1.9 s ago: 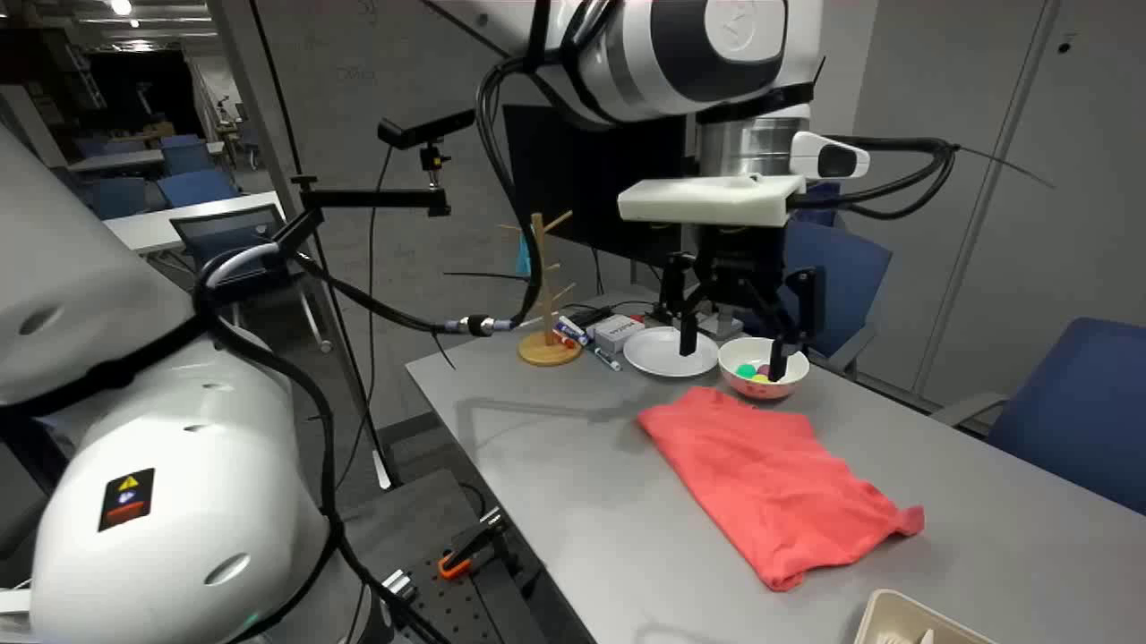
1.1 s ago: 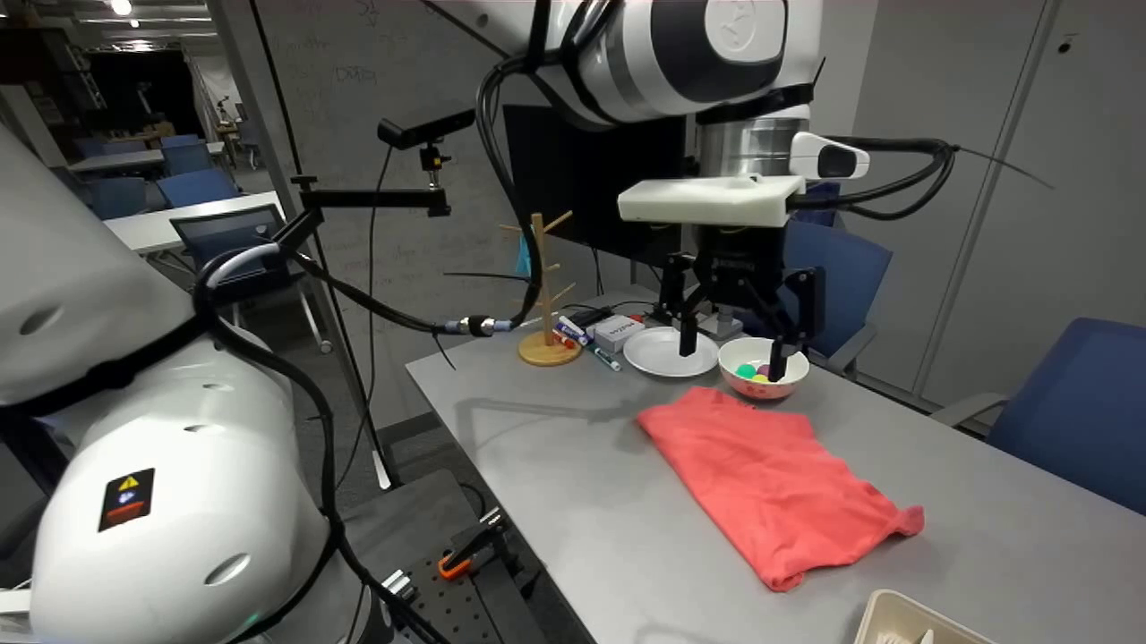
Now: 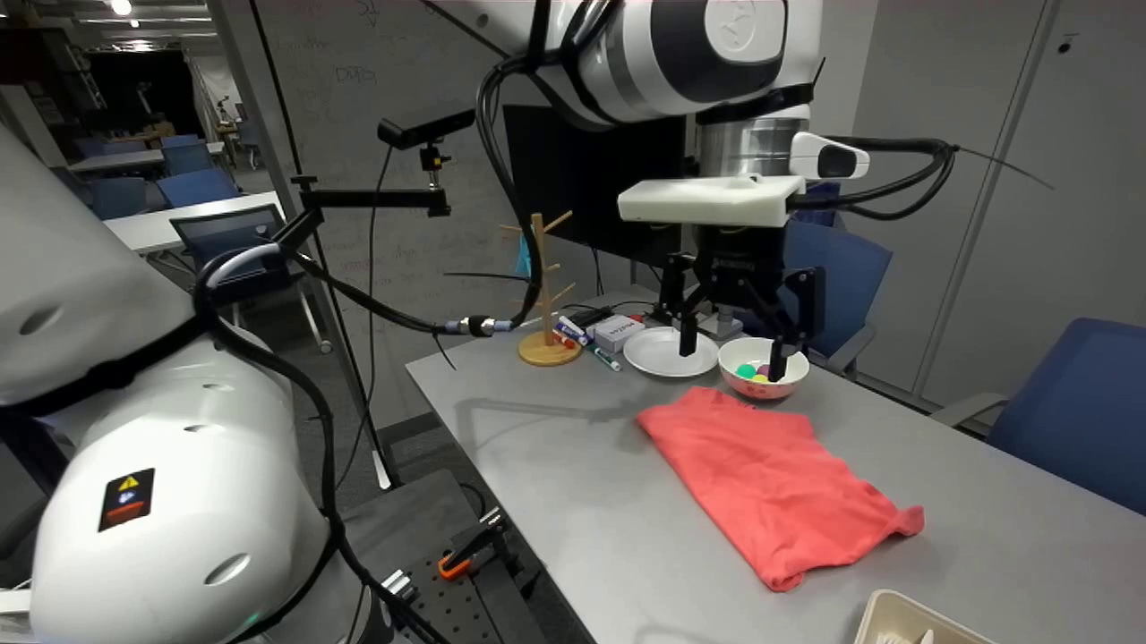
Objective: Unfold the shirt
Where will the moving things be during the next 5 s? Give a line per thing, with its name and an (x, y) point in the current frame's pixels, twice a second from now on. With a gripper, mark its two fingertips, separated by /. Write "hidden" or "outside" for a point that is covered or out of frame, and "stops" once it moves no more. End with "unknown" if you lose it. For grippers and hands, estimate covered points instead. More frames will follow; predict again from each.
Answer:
gripper: (777, 377)/(695, 356) (777, 378)/(695, 356) (768, 361)/(693, 341) (782, 344)/(719, 326) (782, 347)/(721, 328) (773, 359)/(717, 340) (770, 373)/(720, 352) (771, 374)/(721, 353) (763, 398)/(718, 378) (765, 417)/(726, 392) (771, 427)/(734, 402)

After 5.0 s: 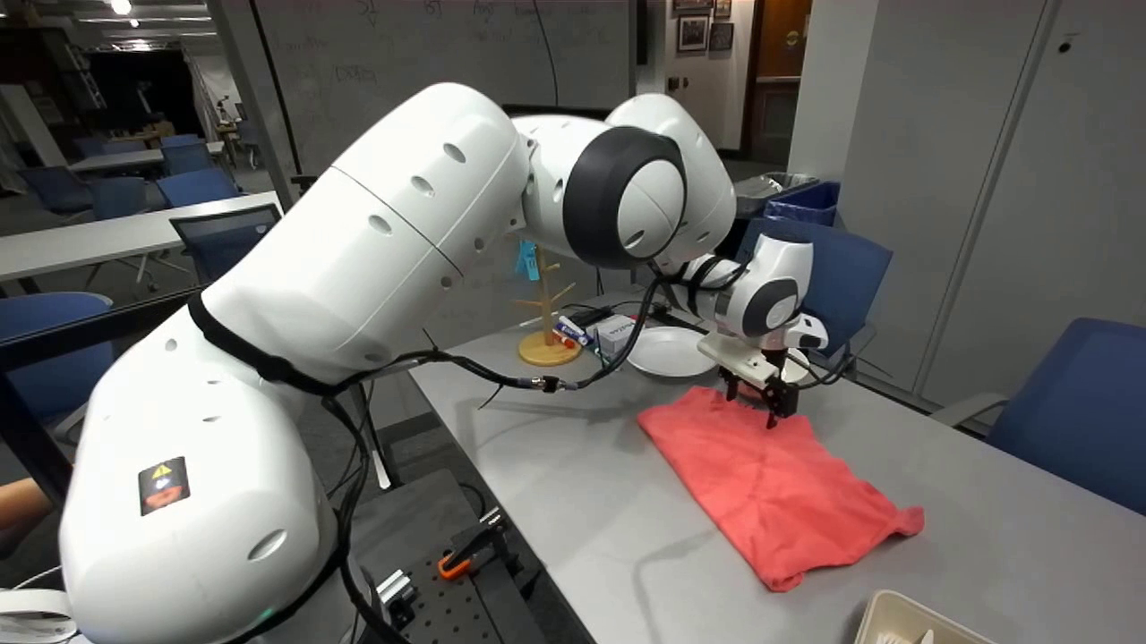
gripper: (771, 427)/(734, 402) (770, 431)/(734, 407) (764, 425)/(749, 414) (760, 416)/(759, 416) (758, 411)/(757, 411) (759, 418)/(743, 408) (774, 421)/(739, 398) (769, 428)/(744, 410) (762, 423)/(757, 420) (757, 416)/(755, 415) (738, 406)/(736, 405)

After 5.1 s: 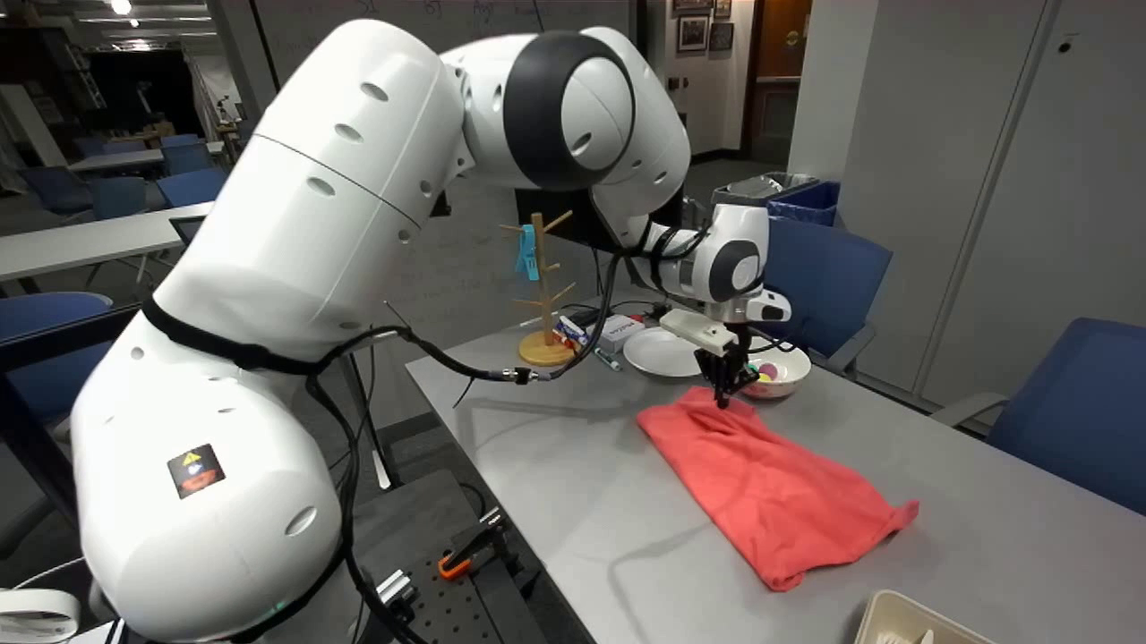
coral red T-shirt: (770, 485) (752, 482) (716, 488) (688, 496) stops
gripper: (724, 407)/(723, 406) (641, 432)/(640, 431) (571, 459)/(569, 458) (539, 454)/(531, 443) (576, 462)/(548, 432) (671, 462)/(633, 431) (718, 470)/(686, 436) (723, 489)/(699, 452) (734, 509)/(714, 473) (733, 507)/(723, 488) (728, 496)/(728, 495)

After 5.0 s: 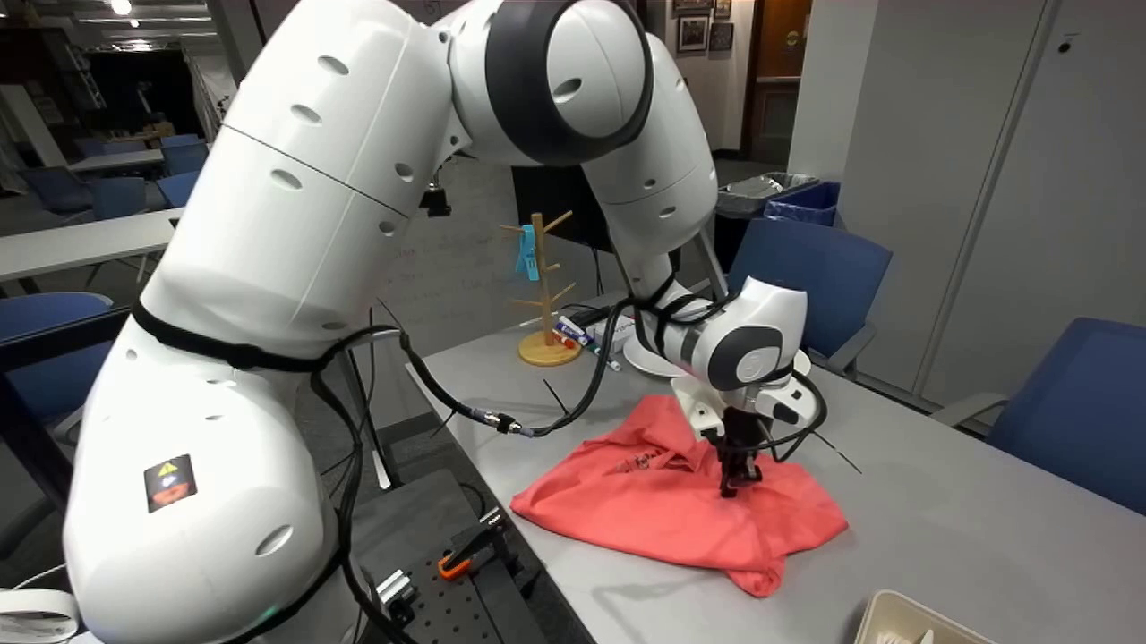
coral red T-shirt: (684, 497) (684, 497) (684, 497) (684, 502) (679, 513) (674, 524) stops
gripper: (728, 496)/(728, 495) (724, 492)/(724, 491) (682, 515)/(682, 514) (660, 571)/(659, 569) (671, 614)/(671, 613) (670, 631)/(668, 621) (679, 605)/(667, 572) (692, 577)/(662, 533) (673, 503)/(637, 468) (677, 509)/(640, 473) (681, 493)/(644, 461)

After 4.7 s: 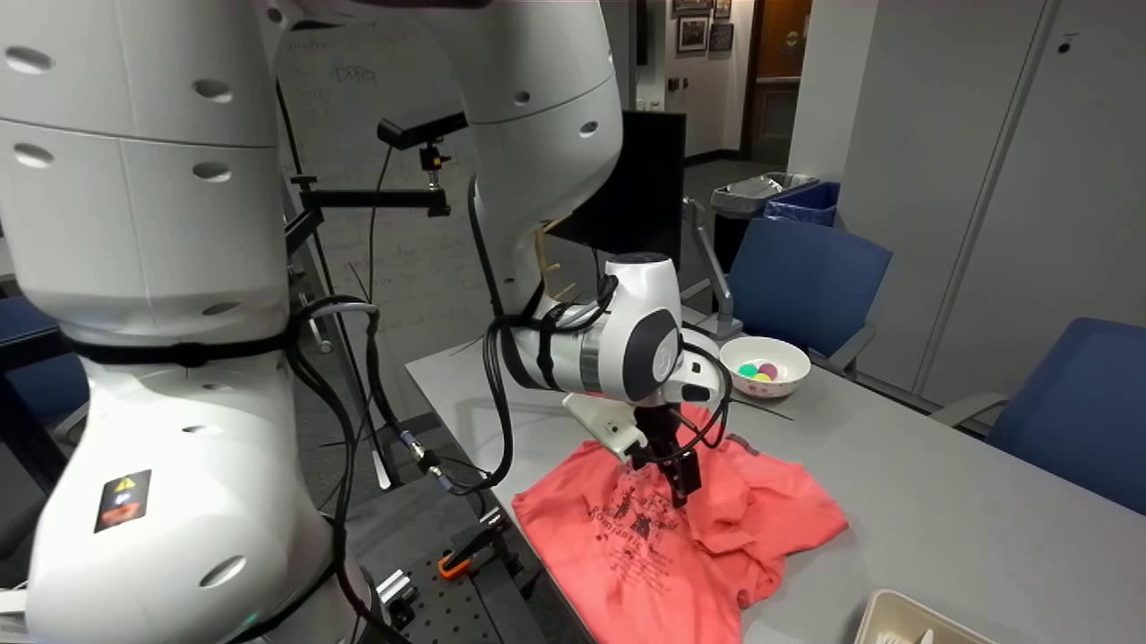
coral red T-shirt: (673, 526) (673, 526) (673, 526) (683, 525) (701, 523) (722, 519) stops
gripper: (678, 502)/(641, 468) (687, 495)/(650, 463) (681, 496)/(647, 465) (674, 487)/(640, 459) (716, 485)/(680, 457) (741, 475)/(704, 448) (743, 473)/(707, 446) (719, 478)/(684, 451) (689, 476)/(657, 448) (652, 475)/(625, 447) (637, 472)/(620, 453)

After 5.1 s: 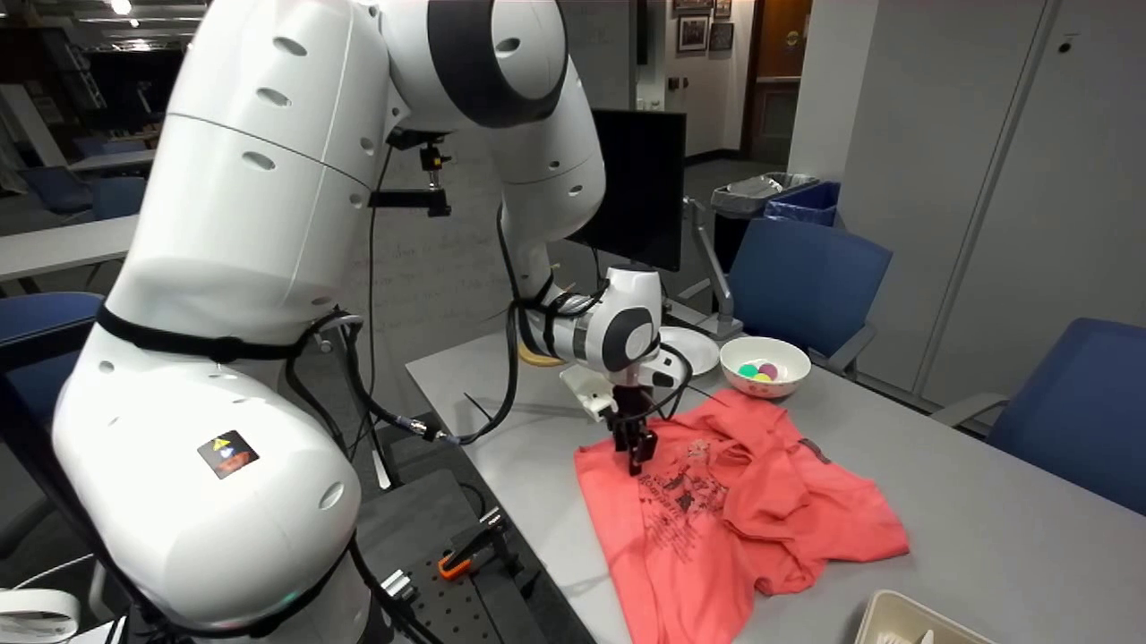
coral red T-shirt: (725, 512) (725, 512) (722, 512) (691, 513) (668, 513) stops
gripper: (636, 472)/(621, 455) (617, 474)/(616, 472) (572, 499)/(571, 497) (532, 478)/(531, 476) (504, 457)/(503, 455) (508, 463)/(497, 445) (513, 462)/(493, 435) (556, 455)/(523, 431) (616, 440)/(576, 416) (612, 418)/(570, 393) (626, 357)/(582, 337)

